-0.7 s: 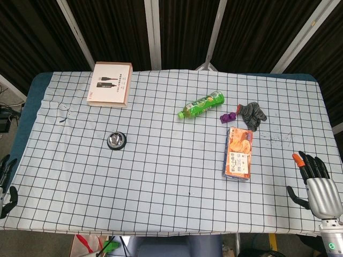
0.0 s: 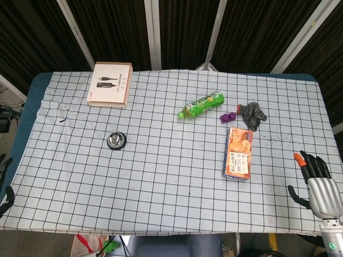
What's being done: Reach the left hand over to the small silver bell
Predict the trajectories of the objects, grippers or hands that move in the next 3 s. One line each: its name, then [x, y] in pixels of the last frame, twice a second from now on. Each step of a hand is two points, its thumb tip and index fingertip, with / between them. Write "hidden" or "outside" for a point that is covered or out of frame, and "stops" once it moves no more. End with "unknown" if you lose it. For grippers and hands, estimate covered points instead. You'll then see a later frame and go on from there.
left robot hand: [8, 187]/[12, 159] [27, 178]/[33, 152] [68, 157]/[76, 134] [98, 143]/[106, 124] [114, 143]/[122, 127] [116, 143]/[124, 127] [112, 148]/[122, 127]

